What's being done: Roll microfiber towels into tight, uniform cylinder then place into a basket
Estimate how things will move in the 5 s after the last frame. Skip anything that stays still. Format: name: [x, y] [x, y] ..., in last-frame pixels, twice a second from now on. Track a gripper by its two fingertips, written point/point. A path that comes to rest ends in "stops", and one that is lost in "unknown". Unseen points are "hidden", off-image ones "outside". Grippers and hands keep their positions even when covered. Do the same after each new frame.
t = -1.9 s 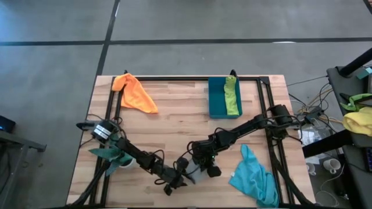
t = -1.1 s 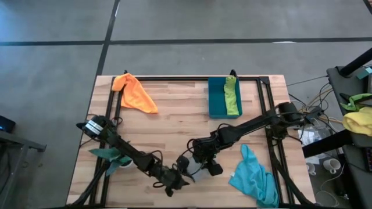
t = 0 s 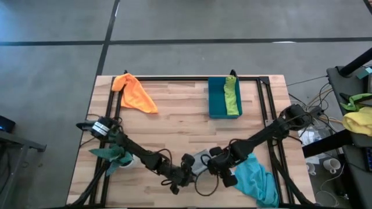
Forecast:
gray microfiber towel: [201, 165] [200, 165] [199, 165] [200, 165] [200, 165] [202, 168] [206, 173] [204, 169] stops
robot's left gripper: [197, 175]/[195, 180] [191, 173]/[189, 177] [190, 170]/[188, 175] [193, 167]/[191, 172] [192, 165]/[191, 169] [190, 166]/[188, 171] [185, 179]/[183, 184] [196, 174]/[194, 179] [195, 170]/[193, 175] stops
robot's right gripper: [217, 175]/[215, 170] [209, 166]/[208, 161] [211, 169]/[208, 165] [208, 177]/[203, 169] [202, 171]/[198, 165] [203, 173]/[203, 173] [206, 176]/[206, 176] [203, 169]/[202, 168] [212, 168]/[210, 161] [216, 162]/[215, 161] [217, 161]/[217, 161]

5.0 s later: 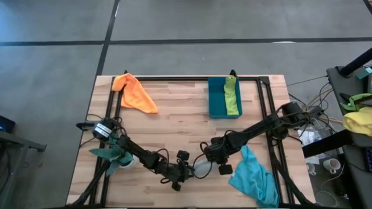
gray microfiber towel: [201, 168] [198, 169] [195, 169] [193, 169] [191, 168] [190, 168] [190, 168] [192, 160] [209, 105] [224, 87] [218, 92]
robot's left gripper: [195, 170]/[193, 175] [195, 169]/[193, 176] [194, 168]/[192, 176] [194, 168]/[192, 176] [194, 168]/[192, 176] [193, 168]/[191, 175] [194, 167]/[192, 175] [171, 152]/[170, 160] [164, 144]/[165, 151] [166, 134]/[168, 141] [165, 132]/[168, 139]
robot's right gripper: [217, 161]/[217, 161] [211, 174]/[207, 164] [207, 174]/[202, 160] [205, 172]/[202, 160] [206, 170]/[202, 157] [207, 171]/[204, 160] [205, 170]/[202, 160] [202, 163]/[202, 163] [214, 109]/[214, 109] [220, 89]/[220, 89] [214, 94]/[216, 94]

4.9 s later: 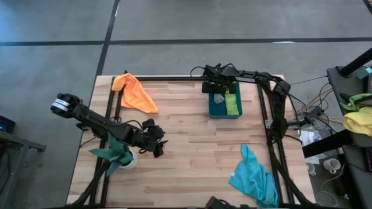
turquoise microfiber towel: [255, 179] [255, 179] [255, 179] [255, 179] [255, 179] [255, 179] [255, 179] [255, 179] [255, 179] [254, 179] [245, 183]
robot's left gripper: [165, 132]/[168, 139] [165, 134]/[168, 141] [165, 135]/[168, 142] [168, 134]/[170, 141] [166, 130]/[168, 137] [167, 130]/[169, 137] [169, 127]/[171, 134] [177, 129]/[177, 138] [185, 132]/[186, 140] [184, 140]/[183, 149] [180, 140]/[178, 150]
robot's right gripper: [215, 93]/[216, 93] [211, 90]/[217, 90] [214, 87]/[218, 86] [215, 96]/[215, 96] [213, 95]/[213, 95] [214, 101]/[214, 101] [209, 115]/[209, 115] [232, 183]/[232, 182] [232, 188]/[233, 182] [229, 183]/[229, 181] [210, 189]/[210, 189]

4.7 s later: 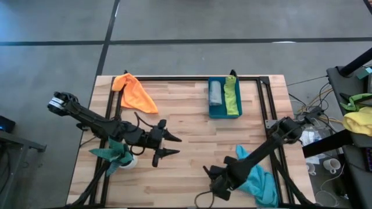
turquoise microfiber towel: [254, 179] [239, 185] [223, 191] [213, 187] [205, 178] [198, 169] [194, 161] [192, 154] [189, 146] [186, 138] [182, 130]
robot's left gripper: [182, 140]/[181, 149] [185, 147]/[183, 156] [196, 181]/[193, 189] [198, 177]/[197, 185] [195, 181]/[195, 182] [182, 167]/[182, 167] [157, 101]/[157, 101] [158, 136]/[158, 136] [175, 191]/[175, 191] [177, 138]/[177, 138] [155, 99]/[155, 99]
robot's right gripper: [224, 180]/[224, 180] [224, 198]/[224, 198] [237, 198]/[237, 198] [236, 198]/[236, 198] [235, 197]/[235, 197] [219, 175]/[219, 175] [206, 106]/[206, 106] [215, 141]/[215, 141] [230, 187]/[230, 187] [215, 138]/[215, 138] [210, 92]/[210, 92]

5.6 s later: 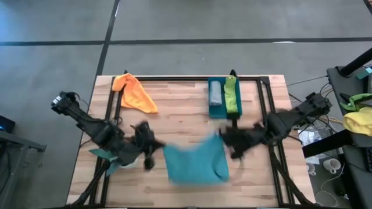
turquoise microfiber towel: [196, 162] [189, 128] [169, 100] [183, 137] [196, 173] [198, 167] [198, 164] [197, 163] [196, 163] [195, 162] [193, 160]
robot's left gripper: [166, 145]/[166, 145] [160, 122]/[160, 122] [140, 89]/[140, 89] [162, 144]/[162, 144] [177, 197]/[177, 197] [175, 171]/[175, 171] [173, 153]/[173, 153] [171, 152]/[171, 152] [170, 150]/[170, 150] [166, 148]/[166, 148] [167, 147]/[167, 147]
robot's right gripper: [218, 135]/[218, 135] [215, 124]/[215, 124] [201, 79]/[201, 79] [206, 140]/[206, 140] [223, 184]/[223, 184] [221, 163]/[221, 163] [218, 147]/[218, 147] [217, 145]/[217, 145] [215, 147]/[215, 147] [212, 145]/[212, 145] [210, 145]/[210, 145]

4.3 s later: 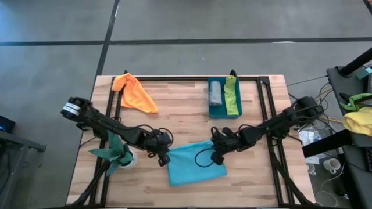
turquoise microfiber towel: [195, 163] [194, 161] [192, 159] [191, 157] [191, 156] [191, 156] [192, 156] [199, 155] [207, 152] [204, 153] [202, 154]
robot's left gripper: [169, 149]/[169, 149] [166, 148]/[166, 148] [165, 145]/[165, 145] [165, 141]/[165, 141] [162, 138]/[164, 141] [173, 141]/[175, 146] [178, 151]/[180, 156] [187, 151]/[188, 156] [187, 150]/[189, 155] [187, 149]/[189, 154] [184, 141]/[187, 145]
robot's right gripper: [212, 147]/[212, 147] [211, 145]/[211, 145] [212, 140]/[212, 140] [211, 140]/[211, 140] [211, 140]/[214, 137] [213, 143]/[220, 141] [210, 147]/[215, 146] [224, 145]/[224, 145] [220, 140]/[221, 140] [211, 139]/[216, 138] [204, 140]/[210, 138]

